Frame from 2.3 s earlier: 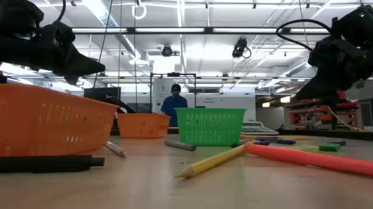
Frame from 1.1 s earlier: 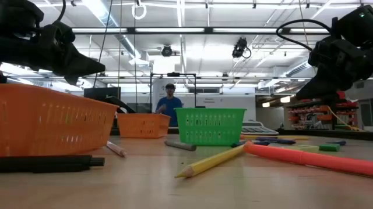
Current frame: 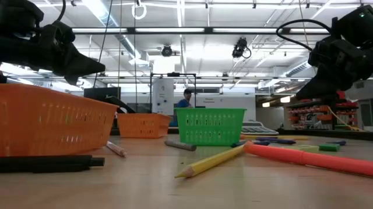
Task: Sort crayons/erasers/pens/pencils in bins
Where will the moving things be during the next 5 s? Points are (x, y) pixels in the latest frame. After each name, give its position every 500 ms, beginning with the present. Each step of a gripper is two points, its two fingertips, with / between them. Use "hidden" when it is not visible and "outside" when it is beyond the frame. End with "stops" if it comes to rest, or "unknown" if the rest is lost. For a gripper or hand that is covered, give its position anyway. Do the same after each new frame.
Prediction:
robot's left gripper: (104, 70)/(104, 68) (105, 48)/(104, 45) (109, 45)/(107, 40) (113, 39)/(111, 33) (112, 28)/(109, 22) (133, 24)/(131, 17) (145, 35)/(144, 29) (148, 39)/(147, 34) (149, 35)/(148, 30) (150, 36)/(149, 32) (150, 39)/(149, 34)
robot's right gripper: (297, 97)/(296, 99) (286, 86)/(286, 89) (278, 53)/(278, 55) (274, 86)/(275, 88) (270, 57)/(270, 60) (268, 58)/(268, 61) (252, 83)/(252, 84) (243, 112)/(243, 111) (244, 138)/(242, 136) (237, 137)/(236, 136) (238, 140)/(237, 139)

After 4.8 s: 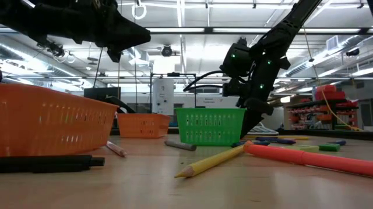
yellow pencil with eraser end: (273, 138) (271, 127) (270, 117) (247, 103) (216, 90) (211, 98) (212, 103) hidden hidden hidden hidden
robot's left gripper: (150, 38)/(149, 33) (150, 41)/(149, 36) (148, 42)/(147, 37) (145, 37)/(144, 32) (141, 33)/(140, 27) (140, 32)/(138, 27) (139, 33)/(138, 28) (134, 30)/(131, 25) (130, 30)/(127, 25) (127, 40)/(125, 35) (121, 44)/(119, 39)
robot's right gripper: (238, 141)/(237, 139) (239, 141)/(238, 140) (235, 117)/(235, 117) (205, 49)/(206, 51) (186, 67)/(188, 69) (186, 86)/(187, 88) (186, 86)/(192, 91) (198, 85)/(205, 91) (256, 121)/(253, 118) (265, 136)/(260, 133) (267, 142)/(262, 139)

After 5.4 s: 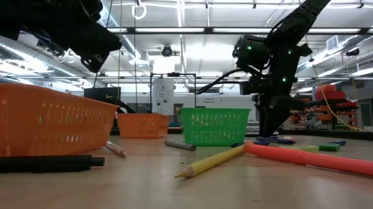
blue crayon: (268, 138) (270, 138) (270, 138) (270, 138) (270, 138) (270, 138) (270, 138) (270, 138) (263, 127) (211, 69) (162, 87)
robot's left gripper: (121, 46)/(118, 41) (120, 47)/(118, 43) (120, 48)/(117, 44) (119, 50)/(117, 46) (114, 50)/(111, 46) (115, 51)/(113, 47) (114, 54)/(111, 50) (114, 55)/(112, 51) (114, 55)/(112, 51) (115, 55)/(113, 51) (124, 21)/(122, 16)
robot's right gripper: (269, 144)/(265, 141) (275, 143)/(271, 141) (274, 142)/(271, 140) (250, 117)/(249, 117) (272, 125)/(269, 124) (264, 136)/(259, 134) (263, 138)/(260, 138) (268, 146)/(266, 145) (252, 123)/(252, 123) (203, 66)/(203, 67) (152, 86)/(153, 86)

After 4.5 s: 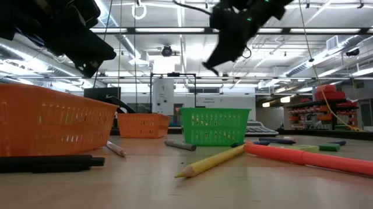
blue crayon: (211, 69) (162, 87) (160, 107) hidden hidden hidden hidden hidden hidden hidden hidden
robot's left gripper: (115, 55)/(113, 51) (124, 21)/(122, 16) (124, 25)/(121, 20) (121, 34)/(118, 30) (116, 40)/(113, 36) (114, 44)/(111, 40) (112, 52)/(109, 48) (111, 53)/(109, 49) (110, 56)/(108, 52) stops
robot's right gripper: (203, 66)/(203, 67) (152, 86)/(153, 86) (152, 104)/(154, 105) (165, 97)/(169, 98) (201, 125)/(206, 125) (206, 134)/(211, 133) (202, 131)/(208, 131) (208, 140)/(214, 139) (206, 141)/(211, 140) (206, 140)/(208, 140) (191, 118)/(192, 118)

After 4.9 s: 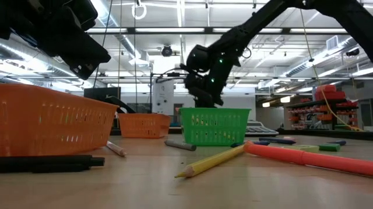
green eraser: (329, 147) (329, 147) (329, 147) (329, 147) (329, 147) (329, 147) (329, 147) (329, 147) (329, 142) (330, 138) (332, 138)
robot's left gripper: (109, 59)/(107, 55) (108, 58)/(106, 54) (116, 34)/(113, 29) (114, 20)/(111, 14) outside outside outside (150, 16)/(149, 6) (151, 24)/(150, 16) (153, 34)/(153, 27) (153, 39)/(155, 33)
robot's right gripper: (194, 123)/(196, 123) (158, 85)/(160, 86) (147, 77)/(151, 80) (160, 79)/(166, 84) (244, 60)/(247, 65) (322, 107)/(316, 109) (327, 126)/(309, 123) (328, 137)/(303, 131) (332, 160)/(308, 152) (331, 160)/(315, 157) (323, 133)/(321, 133)

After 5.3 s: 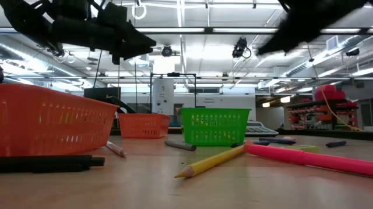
dark blue crayon: (278, 140) (278, 140) (278, 140) (278, 140) (278, 140) (278, 140) (278, 140) (278, 140) (280, 140) (283, 141) (293, 141)
robot's left gripper: (152, 49)/(155, 43) (147, 20)/(148, 13) (144, 25)/(144, 19) (144, 35)/(146, 31) (144, 39)/(145, 35) (144, 43)/(145, 39) (143, 50)/(144, 47) (143, 50)/(145, 47) (142, 56)/(143, 52) stops
robot's right gripper: (251, 50)/(251, 51) (185, 52)/(186, 53) (148, 86)/(149, 86) (144, 92)/(148, 94) (144, 91)/(150, 94) (171, 76)/(177, 79) (221, 91)/(224, 92) (268, 116)/(273, 116) (264, 144)/(272, 141) (277, 144)/(279, 143) (279, 118)/(279, 118)

